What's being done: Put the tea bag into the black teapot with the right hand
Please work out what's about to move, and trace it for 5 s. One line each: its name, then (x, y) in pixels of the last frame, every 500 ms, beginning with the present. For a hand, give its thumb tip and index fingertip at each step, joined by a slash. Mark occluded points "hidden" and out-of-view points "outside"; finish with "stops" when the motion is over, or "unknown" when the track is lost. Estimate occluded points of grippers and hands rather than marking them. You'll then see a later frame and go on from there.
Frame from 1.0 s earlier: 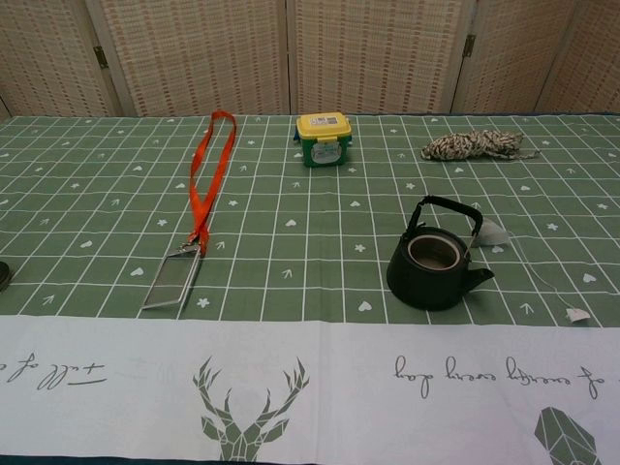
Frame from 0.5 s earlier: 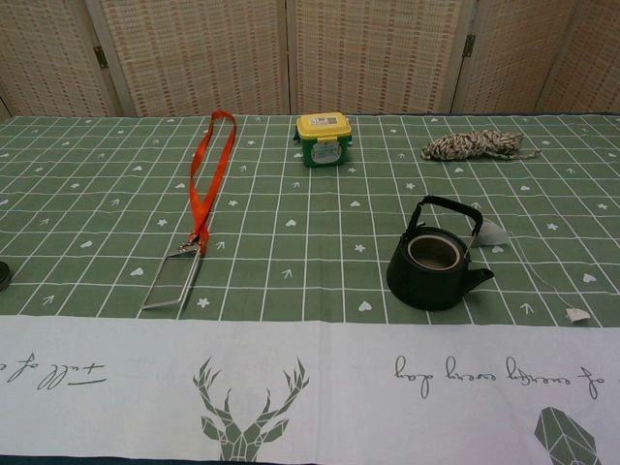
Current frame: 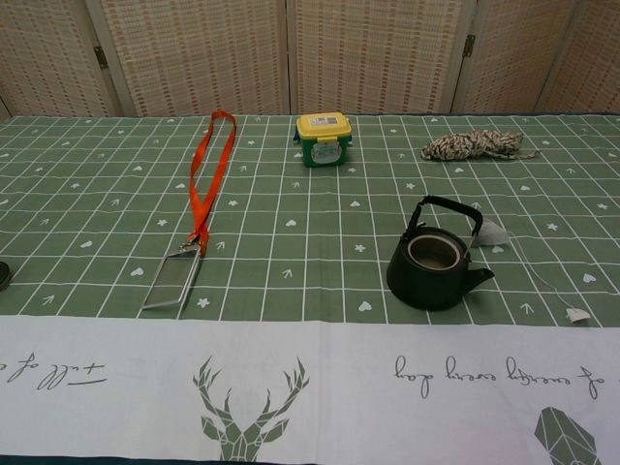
white tea bag: (490, 233) (490, 233) (490, 233) (490, 233) (490, 233) (490, 233) (490, 233) (490, 233) (490, 233) (504, 239) (545, 259)
right robot hand: outside (618, 289)/(615, 264) (618, 312)/(609, 291) (611, 323)/(592, 303) (598, 323)/(579, 303) (586, 326)/(570, 307) (579, 323)/(568, 310) (578, 323)/(585, 316) (577, 301)/(585, 294) (570, 212)/(578, 204) (548, 102)/(559, 94)

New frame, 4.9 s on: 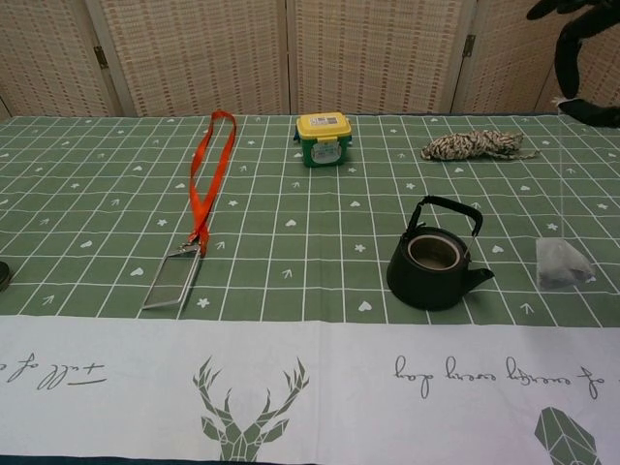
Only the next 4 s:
white tea bag: (561, 264) (481, 239) (441, 236) (434, 246) (429, 255) (426, 259) stops
right robot hand: (560, 106)/(571, 97) (502, 89)/(512, 80) (472, 98)/(480, 89) (450, 122)/(457, 114) (434, 168)/(440, 160) (428, 222)/(423, 208) (430, 262)/(387, 236) (443, 270)/(359, 215) (457, 253)/(356, 168)

